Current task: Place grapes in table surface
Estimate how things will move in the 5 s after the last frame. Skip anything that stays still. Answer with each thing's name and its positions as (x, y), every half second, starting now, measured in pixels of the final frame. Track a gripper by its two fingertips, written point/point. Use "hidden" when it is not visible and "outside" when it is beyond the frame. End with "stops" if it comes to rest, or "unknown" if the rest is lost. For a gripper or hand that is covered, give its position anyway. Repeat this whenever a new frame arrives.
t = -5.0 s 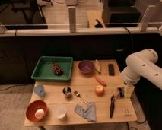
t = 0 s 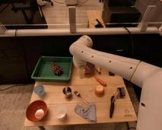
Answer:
robot's right gripper: (80, 77)/(74, 62) (77, 76)/(70, 62) (75, 74)/(67, 61) (73, 73)/(64, 60) (71, 72)/(62, 60) (69, 72)/(60, 59) (67, 72)/(57, 60) (64, 72)/(55, 60) (63, 72)/(53, 61) (61, 73)/(52, 62) (61, 74)/(51, 63)

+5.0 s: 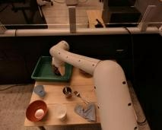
bunch of dark grapes: (57, 69) (58, 70) (58, 70) (58, 70) (59, 70) (59, 70) (59, 71) (60, 71) (60, 71) stops
robot's right gripper: (61, 74)/(51, 63) (61, 75)/(51, 65) (62, 76)/(52, 66) (62, 77)/(53, 67) (63, 77)/(54, 68) (64, 78)/(54, 68) (64, 78)/(55, 69) (63, 78)/(56, 71) (61, 76)/(58, 72) (60, 74)/(60, 74) (60, 75)/(60, 74)

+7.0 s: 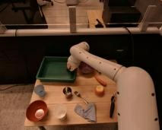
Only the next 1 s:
bunch of dark grapes: (71, 67) (74, 66) (77, 62)
robot's right gripper: (69, 69)/(68, 68) (74, 68)/(73, 67) (75, 64)/(74, 63)

